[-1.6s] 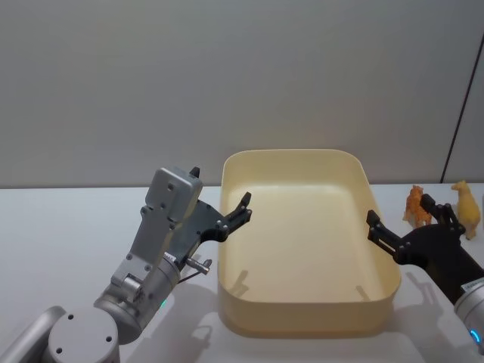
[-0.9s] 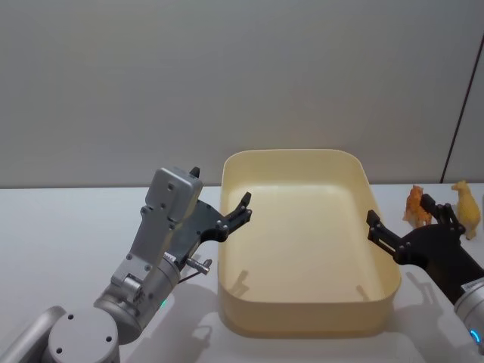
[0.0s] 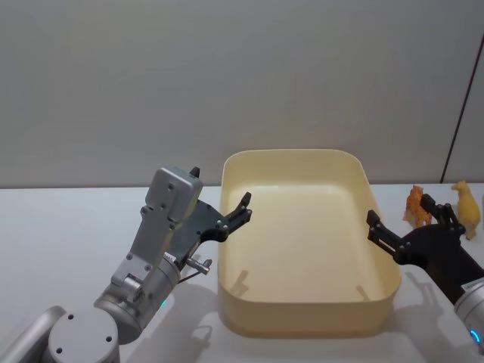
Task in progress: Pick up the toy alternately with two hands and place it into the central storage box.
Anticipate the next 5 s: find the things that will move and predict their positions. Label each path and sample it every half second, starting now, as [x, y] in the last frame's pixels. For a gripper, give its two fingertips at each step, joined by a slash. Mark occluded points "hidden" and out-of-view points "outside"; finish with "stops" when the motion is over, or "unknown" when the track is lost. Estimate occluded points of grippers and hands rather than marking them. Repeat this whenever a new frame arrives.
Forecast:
orange toy tiger: [417, 209] [417, 209] [417, 209] [417, 209] [417, 209] [416, 209] [414, 208] [419, 209] [440, 197] [423, 177] [366, 197]
robot's right gripper: [371, 212]/[422, 196] [381, 215]/[432, 199] [422, 223]/[477, 211] [425, 221]/[477, 211] [415, 212]/[464, 204] [393, 212]/[438, 203] [394, 211]/[421, 205] [410, 211]/[424, 209] [436, 202]/[451, 199] [417, 181]/[432, 177] [356, 169]/[370, 163]

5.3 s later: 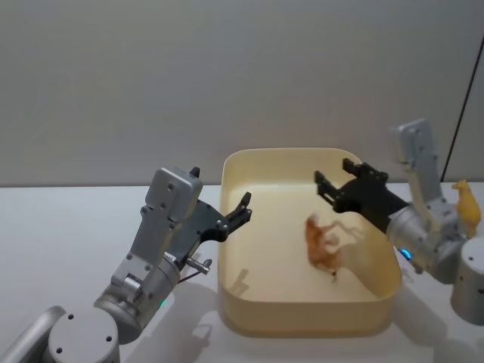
yellow toy lioness: [467, 209] [467, 209] [467, 209] [467, 209] [467, 209] [467, 209] [467, 209] [466, 207] [447, 192] [418, 169] [389, 147]
robot's right gripper: [318, 172]/[342, 161] [310, 172]/[350, 153] [367, 161]/[412, 146] [444, 168]/outside [468, 186]/outside [466, 196]/outside [451, 203]/outside [450, 204]/[478, 200] [451, 200]/[469, 197] [431, 169]/[450, 165] [377, 147]/[395, 143]

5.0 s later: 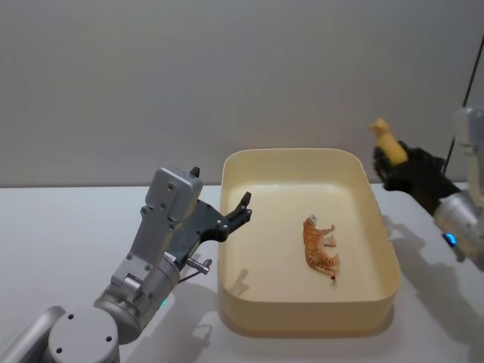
yellow toy lioness: [389, 147] [341, 188] [323, 204] stops
robot's left gripper: [194, 172]/[243, 196] [194, 172]/[243, 196] [194, 172]/[243, 196] [171, 176]/[221, 197] [141, 182]/[189, 201] [137, 190]/[178, 209] [130, 202]/[166, 219] [132, 207]/[166, 224] [134, 208]/[167, 226] [137, 210]/[169, 228] [142, 220]/[174, 237]
robot's right gripper: [377, 147]/[395, 143] [310, 151]/[337, 141] [311, 149]/[351, 133] [361, 132]/[405, 119] [379, 127]/[425, 114] [384, 125]/[431, 113] stops

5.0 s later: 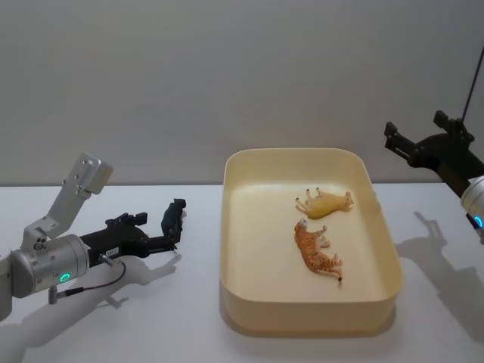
black toy panther: [172, 223] [172, 223] [172, 223] [172, 223] [171, 222] [170, 216] [183, 202] [205, 182] [227, 162] [258, 157] [265, 232]
robot's left gripper: [142, 220]/[174, 237] [137, 219]/[170, 232] [145, 216]/[177, 229] [150, 219]/[183, 231] [157, 220]/[177, 228] [160, 223]/[170, 226] [149, 207]/[160, 211] [158, 191]/[168, 196] [199, 169]/[208, 177] [242, 159]/[250, 168] [246, 195]/[254, 207]

